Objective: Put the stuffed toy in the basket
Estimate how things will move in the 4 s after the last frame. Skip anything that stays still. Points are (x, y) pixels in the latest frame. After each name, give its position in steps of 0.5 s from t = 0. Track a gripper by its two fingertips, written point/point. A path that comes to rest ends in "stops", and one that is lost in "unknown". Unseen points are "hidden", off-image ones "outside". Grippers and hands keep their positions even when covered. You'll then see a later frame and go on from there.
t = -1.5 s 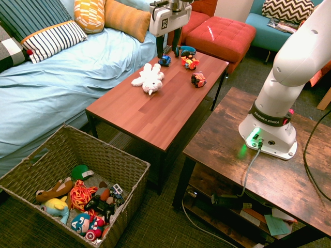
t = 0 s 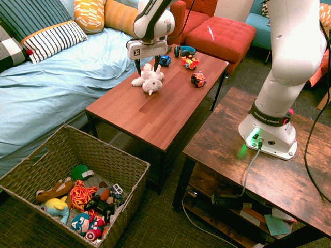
white stuffed unicorn: (149, 79) (150, 79) (151, 79) (150, 80) (147, 81) (122, 73) (95, 104) (87, 140) (87, 143)
robot gripper: (141, 76)/(155, 72) (142, 80)/(156, 76) (144, 85)/(157, 81) (146, 82)/(155, 80) (147, 81)/(151, 79) (124, 73)/(127, 71) (97, 103)/(100, 100) (86, 140)/(90, 135) (85, 142)/(92, 134)

